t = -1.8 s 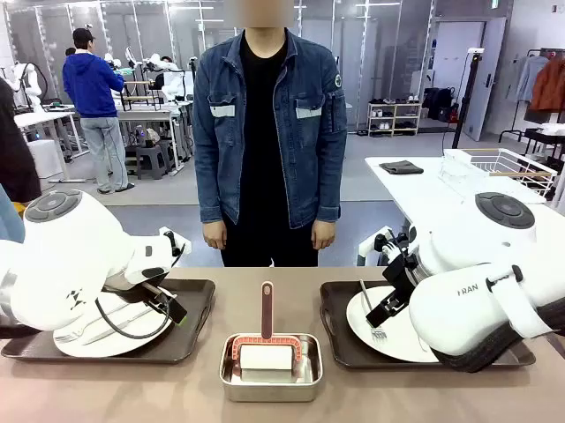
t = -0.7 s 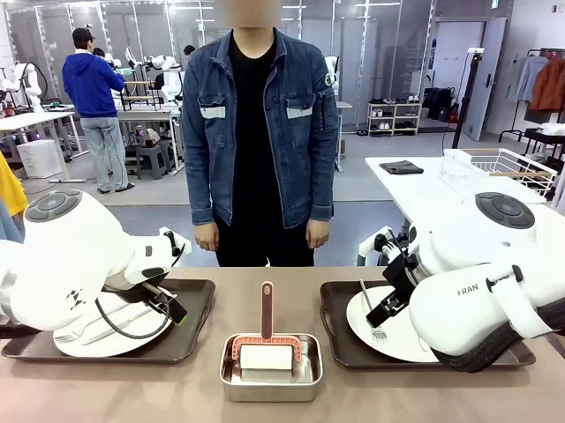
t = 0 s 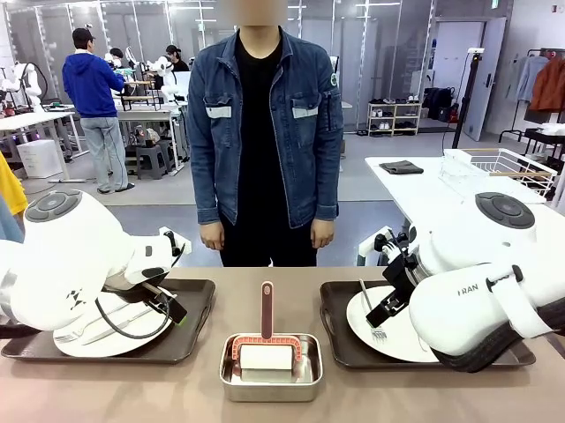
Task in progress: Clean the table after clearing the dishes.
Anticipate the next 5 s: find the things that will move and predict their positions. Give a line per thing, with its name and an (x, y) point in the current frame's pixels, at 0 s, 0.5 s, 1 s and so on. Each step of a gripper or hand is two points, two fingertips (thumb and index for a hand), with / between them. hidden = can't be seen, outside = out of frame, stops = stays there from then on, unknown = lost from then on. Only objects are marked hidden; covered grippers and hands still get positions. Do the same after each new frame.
hand on the left: (222, 245)/(220, 249) (222, 244)/(220, 249) (224, 245)/(220, 249) (225, 245)/(221, 249) (226, 245)/(222, 249) (232, 245)/(228, 249) (246, 246)/(243, 252) (267, 248)/(264, 254) (282, 247)/(282, 254) (288, 254)/(290, 261) (305, 277)/(303, 291)
hand on the right: (313, 241)/(315, 249) (313, 241)/(315, 248) (313, 242)/(316, 248) (314, 243)/(316, 249) (314, 243)/(317, 249) (321, 243)/(324, 249) (337, 242)/(340, 248) (352, 242)/(354, 248) (379, 243)/(384, 249) (413, 244)/(425, 246) (467, 258)/(477, 263)
robot's left gripper: (179, 322)/(152, 302) (198, 317)/(174, 299) (152, 275)/(139, 277) (41, 260)/(47, 276) outside outside stops
robot's right gripper: (402, 301)/(373, 322) (393, 291)/(365, 305) (404, 272)/(387, 267) (477, 280)/(473, 259) outside outside stops

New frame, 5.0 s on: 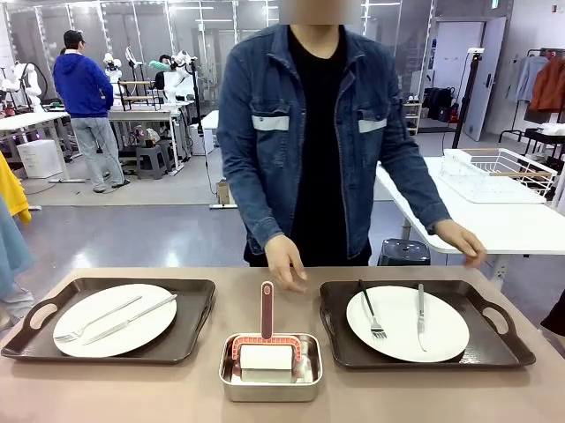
dark brown serving tray: (426, 323) (426, 323) (414, 273) (403, 228) (406, 201) (413, 187) (420, 186) stops
white round plate: (407, 323) (407, 323) (402, 272) (400, 226) (407, 201) (413, 190) (418, 188) stops
silver fork: (372, 311) (372, 311) (376, 269) (385, 232) (400, 206) (408, 193) (413, 190) (415, 189) (411, 188) (401, 182) hidden
silver table knife: (421, 316) (421, 316) (409, 265) (400, 222) (403, 197) (409, 186) (413, 184) stops
hand on the left: (305, 277)/(303, 291) (327, 297)/(320, 318) (345, 256)/(344, 283) (373, 219)/(374, 248) (406, 198)/(409, 221) (423, 188)/(425, 206) (432, 189)/(433, 200) (428, 185)/(423, 194) (419, 186)/(419, 192) (420, 182)/(428, 182) outside
hand on the right: (467, 258)/(477, 263) (483, 293)/(489, 315) (446, 235)/(449, 252) (409, 188)/(410, 201) (392, 167)/(391, 179) outside (396, 155)/(395, 163) (399, 157)/(396, 164) (389, 160)/(389, 167) outside outside
robot's right gripper: outside outside outside outside (483, 176)/(478, 166) (352, 185)/(348, 197) (285, 227)/(286, 248) (276, 235)/(279, 257) (276, 234)/(279, 256) (264, 245)/(268, 263) (260, 261)/(262, 279)

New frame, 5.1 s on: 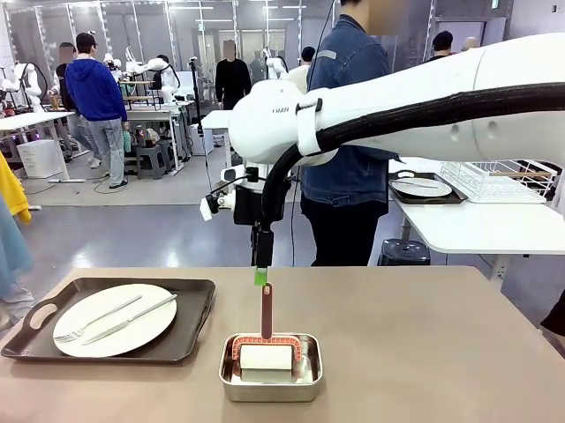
silver table knife: (416, 184) (416, 184) (416, 184) hidden hidden hidden (418, 184) hidden (427, 141) stops
pink lint roller: (267, 334) (267, 334) (267, 334) (267, 334) (267, 334) (267, 333) (275, 308) (302, 303) (332, 309) (343, 311) (344, 309)
dark gray cloth: hidden hidden hidden hidden hidden hidden (402, 152) hidden (428, 141) (423, 138) (408, 138)
hand on the left: outside outside outside outside outside (403, 186)/(410, 188) (411, 184)/(417, 187) outside (420, 137)/(418, 148) (420, 138)/(418, 148) (427, 148)/(423, 156)
hand on the right: outside outside outside outside outside outside outside outside (419, 136)/(424, 144) (418, 131)/(421, 139) (407, 128)/(411, 135)
robot's right gripper: (258, 265)/(260, 283) (256, 280)/(257, 297) (261, 290)/(263, 307) (268, 298)/(269, 314) (266, 314)/(267, 318) (267, 313)/(267, 317) (274, 290)/(274, 294) (318, 276)/(314, 277) (352, 292)/(347, 288) (366, 297)/(361, 294) (366, 293)/(361, 289)

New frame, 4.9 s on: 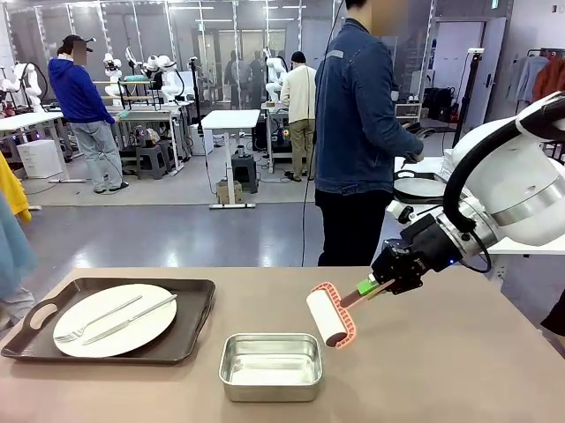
white round plate: (421, 188) (421, 188) (421, 188) (421, 187) (421, 184) (422, 173) (429, 162) (428, 159) (442, 154) (480, 147) (517, 139)
silver table knife: (422, 135) (456, 146) hidden hidden hidden hidden hidden hidden hidden hidden hidden
pink lint roller: (343, 309) (344, 308) (348, 316) (354, 322) (371, 321) (405, 320) (440, 318) (483, 313) (532, 262) (535, 259) (537, 256)
dark gray cloth: (411, 137) (396, 141) hidden hidden (401, 146) (417, 146) (422, 152) (417, 145) (402, 157) (400, 151) (398, 145)
hand on the left: (418, 152)/(414, 159) (463, 135)/(458, 144) (455, 152)/(452, 162) (446, 170)/(444, 180) (434, 182)/(433, 194) (425, 164)/(423, 175) (424, 151)/(420, 161) (422, 154)/(417, 163) (435, 153)/(427, 160) (478, 139)/(474, 149) (520, 124)/(521, 137)
robot's right gripper: (366, 295)/(361, 291) (366, 297)/(361, 292) (369, 302)/(364, 297) (374, 311)/(368, 306) (389, 311)/(384, 306) (421, 308)/(416, 303) (463, 302)/(456, 298) (499, 292)/(491, 290) (548, 247)/(539, 246) (557, 235)/(547, 234) (558, 236)/(548, 235)

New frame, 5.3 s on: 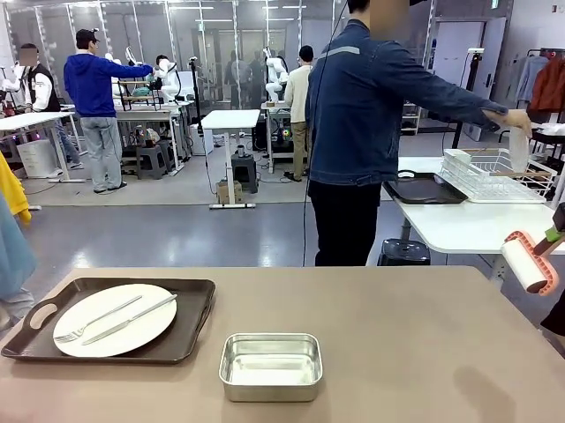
white round plate: (519, 148) (521, 159) (525, 160) stops
pink lint roller: (537, 256) (535, 254) (447, 197) (337, 246) (298, 298) (295, 300) (290, 301) (267, 323) (262, 336) (266, 335) (270, 333)
hand on the left: (521, 124)/(530, 137) (523, 132)/(537, 134) (438, 163)/(433, 173) outside (376, 213)/(371, 219) outside outside (231, 237)/(229, 246) (245, 241)/(242, 249) (247, 247)/(244, 253) (250, 252)/(247, 258)
hand on the right: outside outside outside outside outside outside outside (343, 232)/(341, 239) (338, 239)/(340, 247) (341, 247)/(343, 255) (344, 255)/(346, 263)
robot's right gripper: (558, 235)/(548, 235) (555, 233)/(546, 232) (462, 176)/(455, 181) (339, 225)/(337, 233) (296, 277)/(297, 285) (297, 275)/(298, 283) (288, 281)/(289, 290) (263, 303)/(263, 310) (259, 316)/(258, 322) (269, 315)/(268, 322) (269, 305)/(266, 320)

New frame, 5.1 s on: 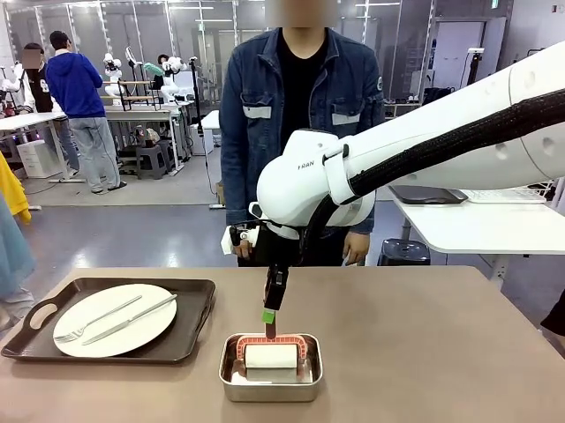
hand on the left: (251, 253)/(247, 259) (241, 255)/(238, 261) (232, 256)/(229, 263) (228, 257)/(225, 264) (232, 256)/(229, 263) (235, 256)/(231, 263) (238, 257)/(235, 265) (237, 255)/(234, 265) (211, 252)/(205, 260) (108, 253)/(90, 258) (60, 276)/(42, 287)
hand on the right: (344, 256)/(347, 264) (336, 257)/(338, 265) (327, 257)/(330, 265) (324, 257)/(326, 265) (330, 257)/(330, 265) (331, 258)/(333, 265) (332, 259)/(337, 266) (333, 260)/(337, 266) (317, 258)/(320, 265) (252, 258)/(250, 274) (217, 278)/(218, 308)
robot's right gripper: (269, 303)/(266, 321) (272, 296)/(268, 321) (273, 296)/(268, 321) (273, 296)/(268, 321) (291, 277)/(281, 293) (353, 274)/(342, 270) (420, 282)/(420, 261) (523, 298)/(532, 272) outside (563, 307)/outside (563, 307)/outside

